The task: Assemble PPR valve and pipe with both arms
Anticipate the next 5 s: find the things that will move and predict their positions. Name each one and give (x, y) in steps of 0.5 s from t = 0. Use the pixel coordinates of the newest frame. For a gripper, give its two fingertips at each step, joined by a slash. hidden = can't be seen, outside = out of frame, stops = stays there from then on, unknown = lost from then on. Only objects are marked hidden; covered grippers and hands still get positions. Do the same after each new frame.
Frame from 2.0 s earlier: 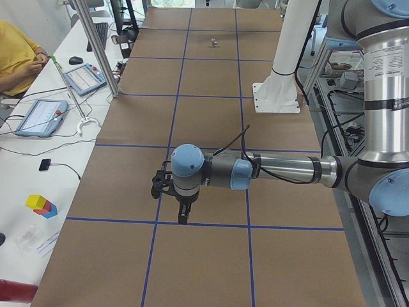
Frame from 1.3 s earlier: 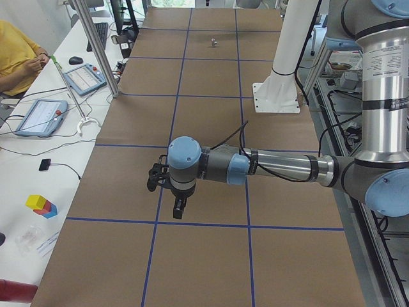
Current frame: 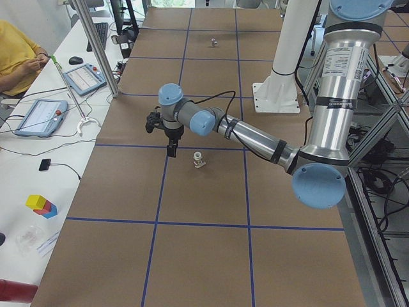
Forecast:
white and brass PPR valve: (199, 160) (199, 160) (199, 160) (199, 160) (199, 160) (199, 160) (199, 160) (200, 155) (199, 140) (197, 120) (197, 106)
robot's left gripper: (174, 157)/(179, 140) (188, 154)/(193, 140) (194, 160)/(199, 146) (195, 164)/(199, 150) (196, 166)/(200, 152) (197, 166)/(202, 152) (197, 165)/(202, 153) (199, 160)/(201, 153) (198, 145)/(200, 139) (197, 121)/(199, 116) (197, 101)/(198, 96)

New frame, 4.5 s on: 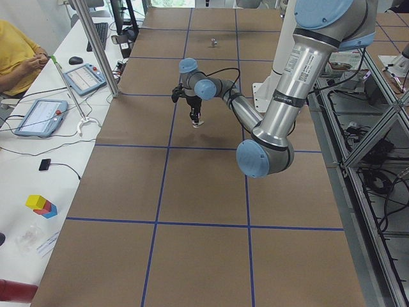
white and brass PPR valve: (197, 121) (197, 107) (197, 92) (197, 89) (197, 90) (197, 91) (197, 91) (197, 91) hidden hidden hidden
robot's left gripper: (197, 122)/(199, 116) (197, 102)/(198, 97) (197, 91)/(198, 86) (199, 90)/(199, 86) (199, 91)/(199, 86) (198, 91)/(199, 82) (193, 80)/(193, 69) (193, 94)/(196, 81) (188, 120)/(196, 107) (181, 133)/(190, 119) (179, 136)/(188, 121)

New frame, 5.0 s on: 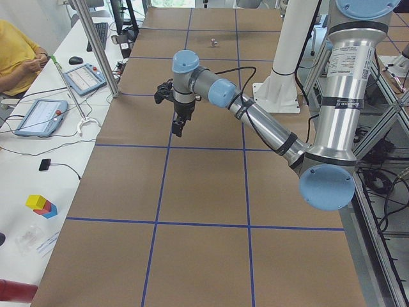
small metal pipe fitting: (214, 43) (214, 43) (214, 43) (214, 43) (214, 43) (214, 43) (214, 43) (214, 43) (214, 42) (209, 41) (203, 41)
robot's left gripper: (179, 136)/(188, 121) (181, 139)/(190, 123) (181, 139)/(190, 124) (181, 139)/(190, 124) (181, 140)/(190, 124) (181, 140)/(190, 124) (181, 140)/(190, 124) (181, 140)/(190, 124) (181, 139)/(190, 124) (181, 141)/(191, 126) (177, 165)/(189, 149)
robot's right gripper: (205, 9)/(204, 4) (205, 13)/(204, 9) (205, 28)/(205, 23) (208, 40)/(208, 34) (213, 46)/(213, 40) (215, 45)/(214, 41) (214, 45)/(214, 42) (213, 44)/(213, 41) (213, 43)/(213, 41) (211, 41)/(211, 39) (201, 41)/(202, 39)

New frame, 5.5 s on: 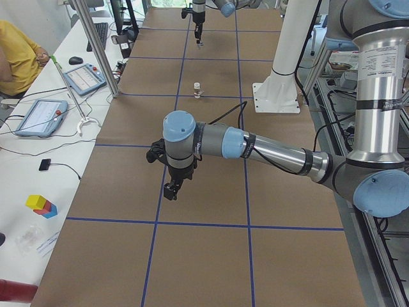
small metal pipe fitting: (199, 44) (199, 60) (199, 69) (198, 74) (197, 78) (197, 79) stops
robot's right gripper: (198, 44)/(199, 42) (199, 60)/(200, 58) (196, 73)/(198, 70) (196, 77)/(198, 74) (195, 78)/(197, 75) stops

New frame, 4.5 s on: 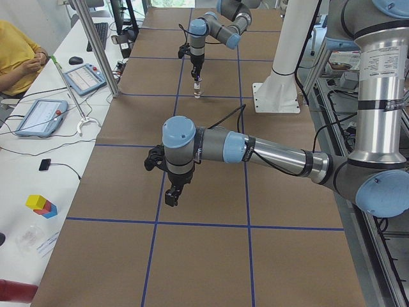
robot's left gripper: (175, 203)/(187, 183) (175, 203)/(187, 183) (175, 203)/(187, 183) (175, 203)/(187, 183) (176, 207)/(188, 186) (181, 214)/(191, 192) (188, 222)/(197, 200) (194, 226)/(200, 202) (192, 223)/(198, 200) (188, 220)/(193, 197) (187, 219)/(192, 196)
robot's right gripper: (196, 81)/(198, 78) (196, 81)/(198, 78) (196, 81)/(198, 77) (195, 82)/(199, 75) (192, 77)/(197, 68) (186, 53)/(190, 46) (183, 34)/(185, 26) (186, 19)/(186, 11) (193, 12)/(192, 6) (199, 12)/(197, 7) (199, 5)/outside

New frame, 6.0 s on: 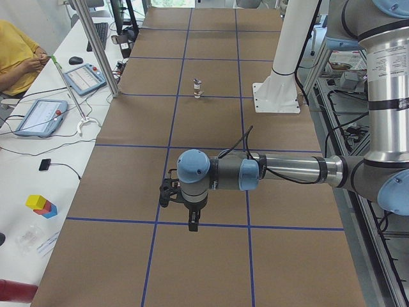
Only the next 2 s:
robot's left gripper: (194, 226)/(198, 203) (201, 231)/(203, 207) (206, 234)/(207, 210) stops

